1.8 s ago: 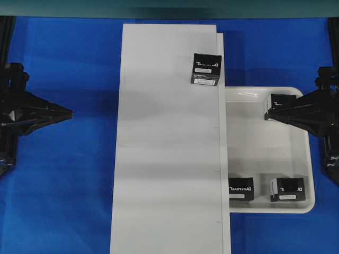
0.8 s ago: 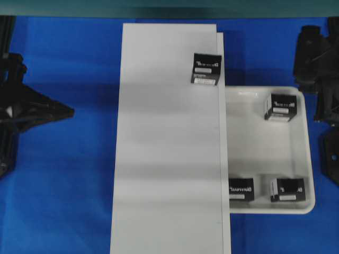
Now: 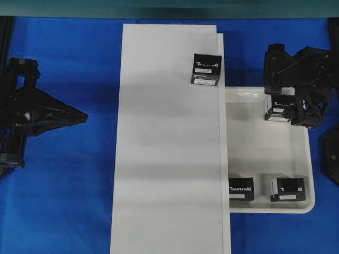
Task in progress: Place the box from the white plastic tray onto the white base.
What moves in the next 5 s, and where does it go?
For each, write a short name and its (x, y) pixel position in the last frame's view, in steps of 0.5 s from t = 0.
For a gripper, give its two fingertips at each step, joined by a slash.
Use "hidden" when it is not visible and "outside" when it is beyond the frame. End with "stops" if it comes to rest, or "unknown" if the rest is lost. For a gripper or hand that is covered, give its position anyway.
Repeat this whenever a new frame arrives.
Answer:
black Dynamixel box: (280, 107) (280, 107) (280, 107) (279, 110) (285, 105) (276, 100) (263, 96) (249, 94) (233, 100) (218, 106) (206, 111)
robot's right gripper: (285, 119)/(287, 83) (279, 122)/(281, 88) (281, 126)/(284, 94) (279, 124)/(280, 103) (285, 121)/(288, 101) (305, 106)/(309, 81) (298, 98)/(301, 70) (245, 108)/(246, 82) (214, 120)/(214, 95) (202, 123)/(202, 100) (203, 126)/(203, 103)

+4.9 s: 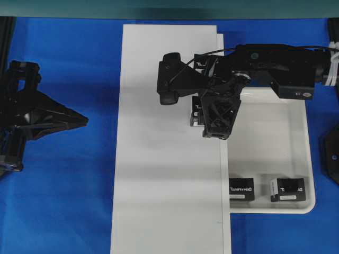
robot's left gripper: (81, 124)/(81, 124) (81, 127)/(81, 127) (81, 127)/(81, 127) (81, 128)/(81, 128) (81, 128)/(81, 128) (80, 128)/(80, 128) (79, 129)/(79, 129) (78, 129)/(78, 129) (78, 128)/(78, 128) (63, 121)/(63, 121) (62, 120)/(62, 120)
robot's right gripper: (204, 126)/(204, 103) (204, 127)/(203, 104) (206, 129)/(206, 106) (205, 129)/(205, 106) (205, 137)/(206, 100) (203, 132)/(204, 95) (200, 105)/(203, 61) (228, 105)/(232, 56) (271, 117)/(271, 64) (304, 123)/(301, 66) (302, 124)/(299, 68)

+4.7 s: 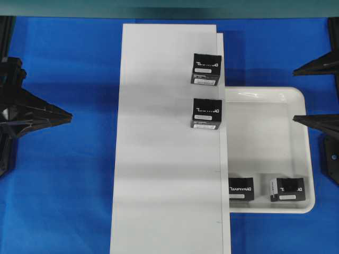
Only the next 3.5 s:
robot's left gripper: (62, 120)/(62, 120) (62, 120)/(62, 120) (62, 121)/(62, 121) (67, 124)/(67, 124) (70, 128)/(70, 128) (66, 125)/(66, 125) (67, 126)/(67, 126) (64, 126)/(64, 126)
robot's right gripper: (302, 124)/(300, 68) (302, 124)/(299, 68) (298, 126)/(295, 70) (290, 128)/(288, 74) (280, 135)/(277, 81) (276, 142)/(272, 89) (287, 148)/(280, 95) (290, 153)/(284, 103)

